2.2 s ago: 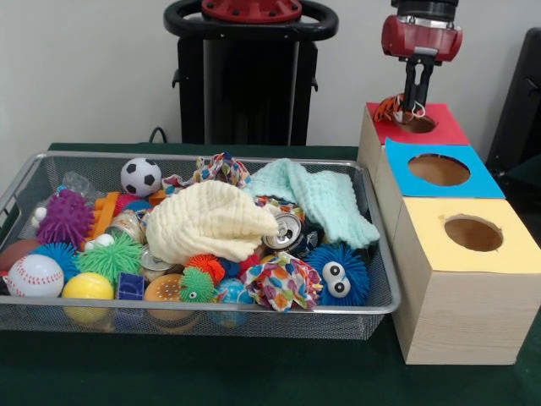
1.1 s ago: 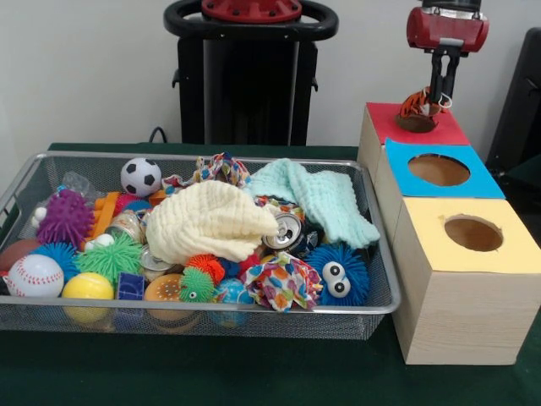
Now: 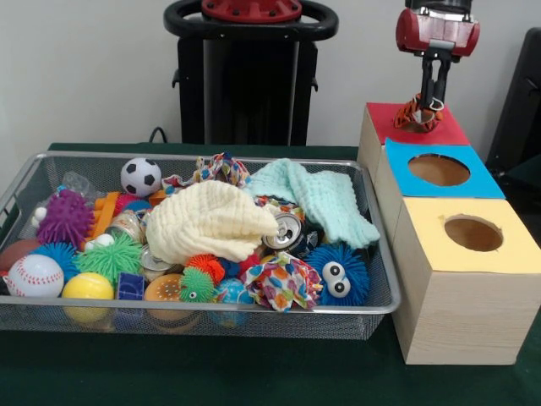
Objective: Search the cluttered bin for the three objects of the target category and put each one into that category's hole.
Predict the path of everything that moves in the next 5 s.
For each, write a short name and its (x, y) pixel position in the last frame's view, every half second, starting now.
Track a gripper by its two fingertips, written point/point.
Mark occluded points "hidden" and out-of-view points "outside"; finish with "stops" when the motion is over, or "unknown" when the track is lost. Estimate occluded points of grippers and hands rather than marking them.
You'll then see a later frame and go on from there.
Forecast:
orange striped tiger toy: (418, 114) (408, 121) (402, 122) (404, 120) (409, 118) (421, 117) stops
gripper: (428, 104)/(428, 104) (418, 124)/(418, 124) (412, 131)/(412, 131) (410, 126)/(410, 126) (424, 121)/(424, 121) (440, 118)/(440, 118) (437, 122)/(437, 122) (424, 121)/(424, 121) (421, 109)/(421, 109) (424, 105)/(424, 105) (429, 111)/(425, 110)

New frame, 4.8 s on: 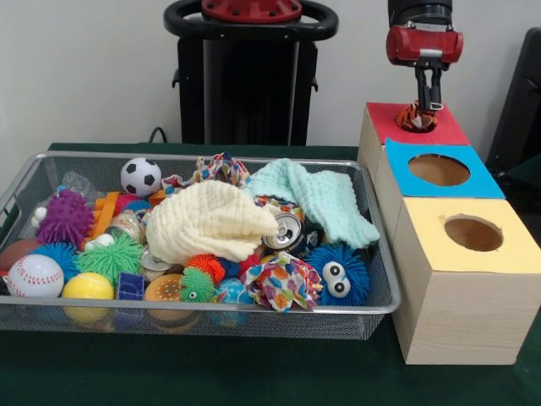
gripper: (427, 109)/(427, 109) (438, 113)/(413, 111) (441, 108)/(416, 107) (415, 87)/(387, 85) (370, 77)/(341, 74) (359, 86)/(330, 84) (355, 101)/(326, 99) (346, 116)/(316, 114) (331, 144)/(302, 143) (317, 176)/(288, 177) (293, 208)/(264, 211)

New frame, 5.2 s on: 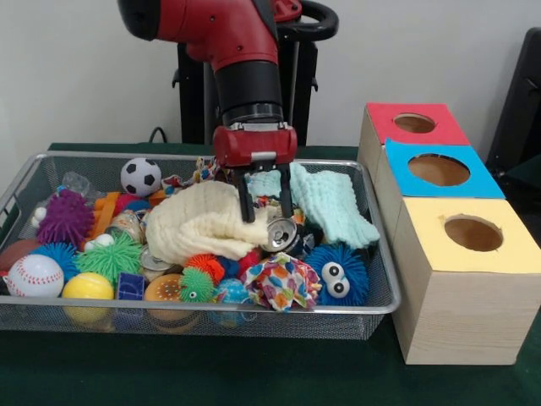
cream knitted cloth: (205, 222) (203, 223) (201, 224) (192, 225) (183, 225) (181, 225) (188, 223) stops
dark soda can: (289, 238) (294, 237) (302, 242) stops
gripper: (280, 218)/(252, 221) (265, 221)/(243, 225) (249, 231)/(241, 237) (229, 238)/(222, 245) (187, 228)/(178, 235) (156, 217)/(143, 224) (147, 203)/(134, 208) (197, 186)/(183, 192) (218, 179)/(199, 186) (201, 189)/(178, 194) (176, 206)/(148, 209)

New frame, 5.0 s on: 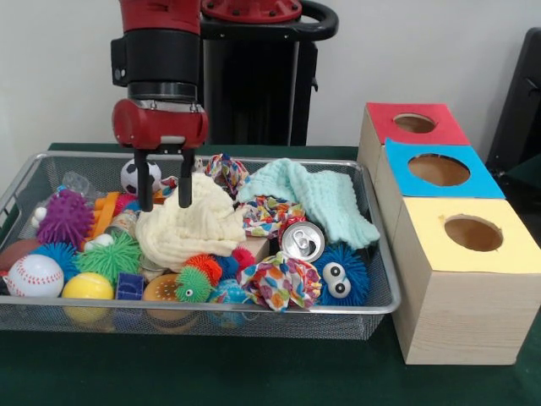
gripper: (176, 206)/(148, 209) (182, 218)/(155, 222) (183, 223)/(157, 228) (174, 233)/(146, 236) (164, 237)/(154, 238) (160, 240)/(160, 240) (175, 242)/(168, 243) (185, 241)/(158, 245) (183, 242)/(157, 246) (182, 249)/(156, 254) (178, 253)/(167, 255)

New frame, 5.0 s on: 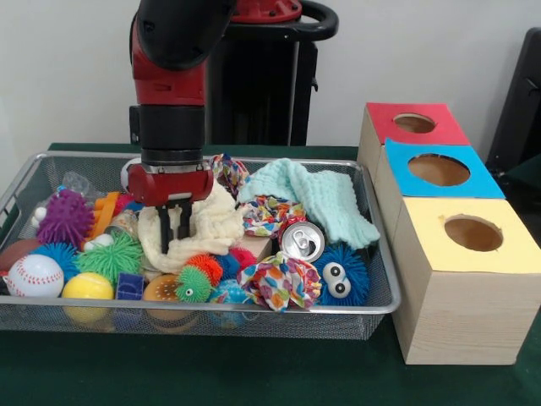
cream knitted cloth: (188, 228) (192, 229) (208, 230) (228, 224) (234, 217) (236, 213) (218, 208) (185, 198) (151, 195) (135, 191) (135, 191)
multicolored spiky caterpillar toy: (211, 271) (213, 271) (224, 270) (238, 266) (232, 266) (228, 265) stops
gripper: (178, 253)/(167, 255) (174, 255)/(174, 255) (211, 255)/(211, 255) (247, 244)/(247, 244) (253, 230)/(253, 230) (247, 207)/(247, 207) (214, 181)/(214, 181) (168, 162)/(168, 162) (122, 147)/(122, 147) (107, 143)/(107, 143) (107, 143)/(107, 143)

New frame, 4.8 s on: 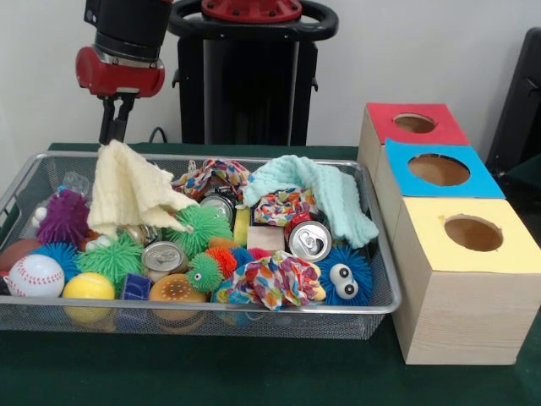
cream knitted cloth: (135, 191) (135, 192) (125, 211) stops
gripper: (107, 143)/(107, 143) (108, 143)/(106, 143) (120, 143)/(93, 144) (121, 141)/(95, 142) (131, 136)/(102, 134) (136, 143)/(103, 141) (167, 170)/(132, 170) (208, 186)/(173, 189) (224, 195)/(187, 198) (211, 202)/(173, 204) (233, 202)/(195, 205)

